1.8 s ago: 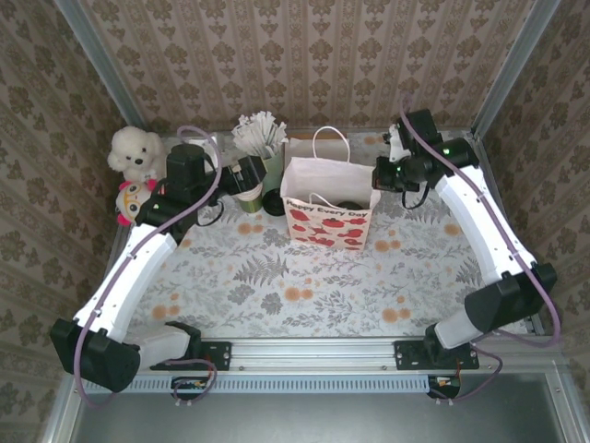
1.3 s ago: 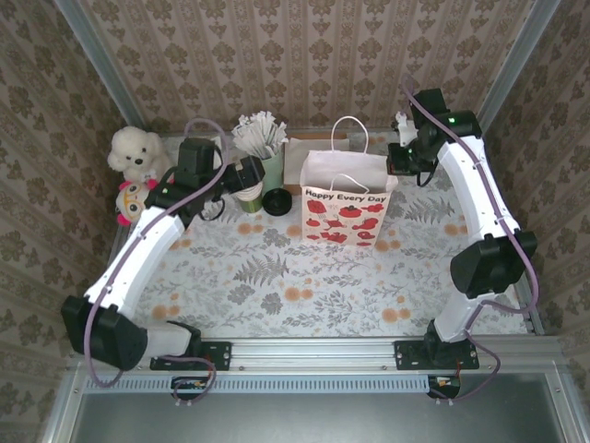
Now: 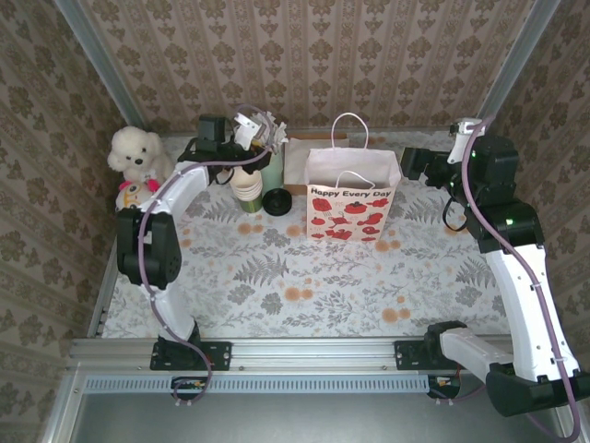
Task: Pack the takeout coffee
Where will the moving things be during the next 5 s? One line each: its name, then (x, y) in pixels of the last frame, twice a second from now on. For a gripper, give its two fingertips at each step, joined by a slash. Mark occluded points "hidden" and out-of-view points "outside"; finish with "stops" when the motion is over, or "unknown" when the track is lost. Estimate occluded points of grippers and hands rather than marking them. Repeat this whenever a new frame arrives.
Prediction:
paper bag with red fruit print: (350, 195) (350, 195) (350, 195) (350, 195) (350, 195) (350, 195) (349, 197) (348, 201) (347, 204) (321, 209) (296, 214)
white paper-wrapped straw: (265, 153) (266, 152) (260, 146) (259, 142) (264, 145) hidden hidden hidden (348, 201) (328, 205) (308, 208)
robot's left gripper: (265, 150)/(271, 155) (272, 152)/(272, 152) (263, 145)/(263, 145) (231, 127)/(231, 127) (271, 141)/(271, 141) (314, 150)/(314, 150) (326, 172)/(333, 181) (280, 150)/(308, 161) (289, 183)/(313, 185) (256, 193)/(266, 192) (229, 194)/(239, 191)
robot's right gripper: (411, 150)/(450, 153) (410, 150)/(450, 153) (411, 150)/(450, 154) (405, 145)/(442, 152) (397, 147)/(431, 155) (398, 150)/(432, 158) (390, 162)/(423, 171) (383, 171)/(410, 176) (376, 179)/(386, 179) (329, 192)/(337, 193) (335, 166)/(356, 171)

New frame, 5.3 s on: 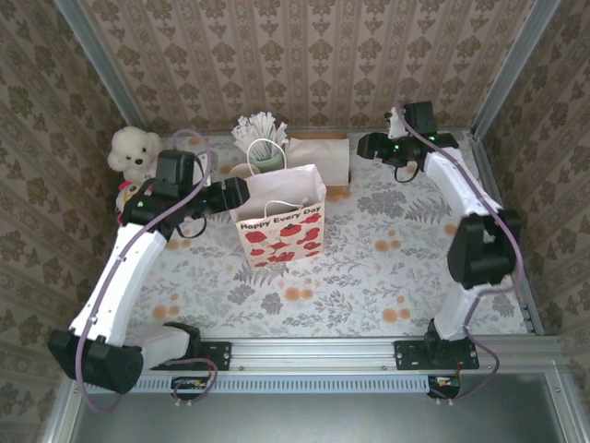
paper bag with red fruit print: (280, 217) (280, 217) (280, 217) (283, 216) (296, 210) stops
white paper napkin: (317, 162) (317, 161) (318, 161) (328, 156) (371, 138) (384, 139) (336, 162) (325, 174) (328, 182) (320, 178) (306, 166)
robot's left gripper: (221, 197)/(245, 191) (186, 214)/(215, 198) (220, 210)/(246, 197) (237, 207)/(264, 197) (256, 191)/(283, 186) (254, 155)/(283, 174) (304, 133)/(317, 176) (320, 135)/(323, 182) (318, 144)/(318, 178) (319, 159)/(319, 160) (297, 143)/(297, 144)
robot's right gripper: (359, 150)/(377, 155) (344, 152)/(357, 154) (345, 148)/(347, 148) (351, 140)/(351, 140) (380, 110)/(381, 110) (398, 110)/(399, 110) (335, 138)/(336, 138) (312, 146)/(312, 146) (297, 149)/(297, 149) (296, 147)/(296, 147) (323, 162)/(340, 128)

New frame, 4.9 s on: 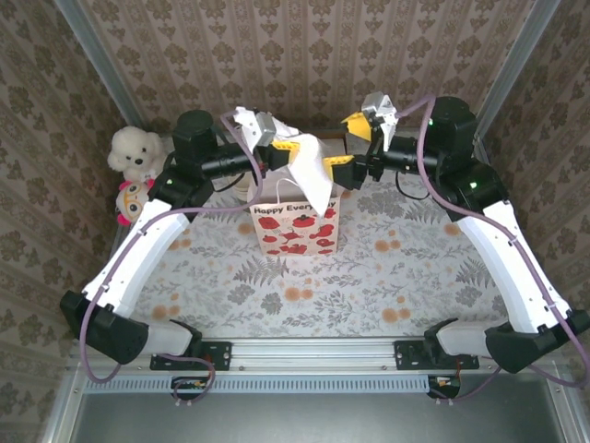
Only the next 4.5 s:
white paper napkin: (307, 166) (300, 164) (293, 165) (288, 180) (282, 193) (288, 197) (299, 197) (308, 195) stops
robot's left gripper: (298, 146)/(298, 146) (296, 134)/(296, 134) (262, 140)/(275, 155) (207, 178)/(239, 173) (219, 196)/(249, 186) (216, 195)/(248, 184) (246, 189)/(271, 184) (273, 184)/(298, 182) (183, 183)/(219, 177) (148, 238)/(180, 225)
robot's right gripper: (323, 161)/(340, 128) (298, 159)/(307, 136) (292, 161)/(293, 160) (288, 185)/(288, 184) (280, 208)/(282, 198) (291, 192)/(294, 184) (296, 190)/(312, 168) (377, 166)/(411, 165) (426, 191)/(459, 205) (409, 206)/(440, 214)

